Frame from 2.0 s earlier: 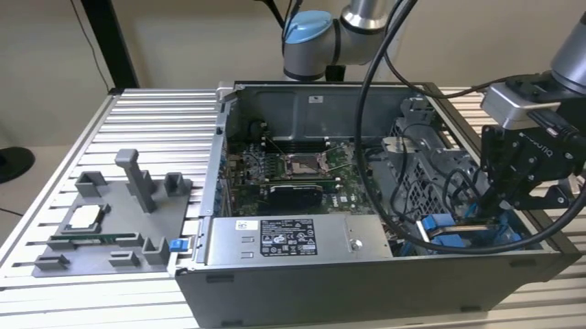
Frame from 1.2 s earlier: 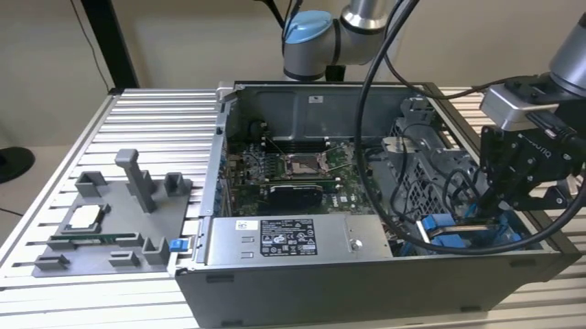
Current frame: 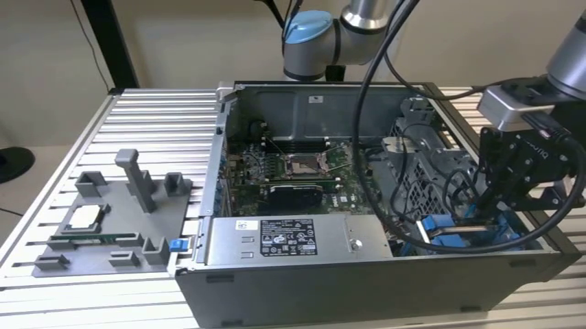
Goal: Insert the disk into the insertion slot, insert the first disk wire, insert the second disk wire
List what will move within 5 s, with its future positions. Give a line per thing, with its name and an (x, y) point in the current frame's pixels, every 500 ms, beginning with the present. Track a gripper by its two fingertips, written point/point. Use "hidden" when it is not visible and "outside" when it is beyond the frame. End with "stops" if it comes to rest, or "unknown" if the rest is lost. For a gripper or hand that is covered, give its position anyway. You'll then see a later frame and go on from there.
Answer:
gripper: (487, 210)/(487, 210) (487, 210)/(487, 210) (486, 211)/(486, 211) (484, 214)/(484, 214) (483, 215)/(483, 215) (482, 215)/(482, 215) (485, 212)/(485, 212) (492, 203)/(492, 203) (500, 192)/(500, 192) (502, 189)/(502, 189) (505, 189)/(505, 189)

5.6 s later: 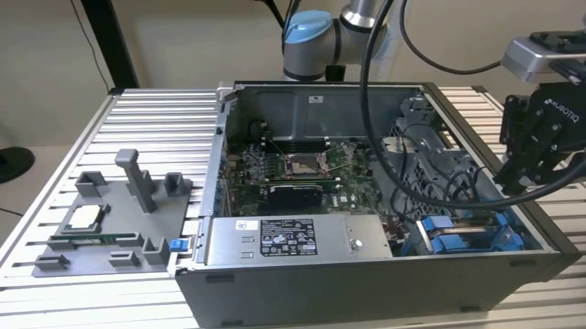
gripper: (507, 186)/(507, 186) (506, 180)/(506, 180) (506, 176)/(506, 176) (508, 175)/(508, 175) (509, 174)/(509, 174) (509, 173)/(509, 173) (503, 162)/(520, 181) (494, 144)/(536, 192) (492, 142)/(534, 189) stops

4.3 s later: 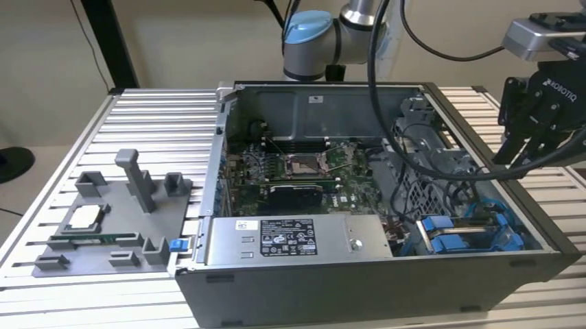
gripper: (494, 139)/(536, 186) (492, 138)/(533, 184) (490, 142)/(532, 189) (490, 144)/(533, 190) (492, 144)/(536, 190) (507, 172)/(507, 172) (507, 172)/(507, 172) (507, 172)/(507, 172) (507, 172)/(507, 172) (505, 170)/(505, 170) (504, 166)/(504, 166)

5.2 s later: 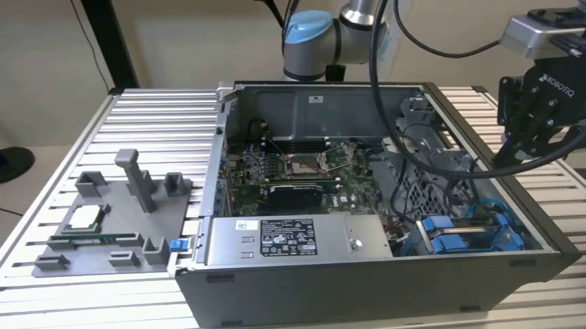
black disk power cable: (461, 179) (459, 179) (456, 180) (453, 180) (450, 182) (448, 184) (445, 187) (442, 189) (442, 192) stops
gripper: (504, 164)/(504, 164) (500, 160)/(500, 160) (486, 161)/(486, 161) (472, 165)/(472, 165) (467, 172)/(467, 172) (465, 178)/(465, 178) (462, 184)/(462, 184) (460, 189)/(460, 189) (460, 196)/(460, 196) (463, 203)/(463, 203) (467, 203)/(467, 203)

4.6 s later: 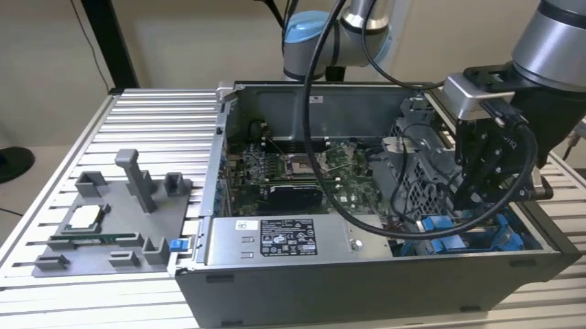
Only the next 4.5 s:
gripper: (464, 203)/(464, 203) (467, 203)/(467, 203) (470, 205)/(470, 205) (472, 206)/(472, 206) (474, 208)/(474, 208) stops

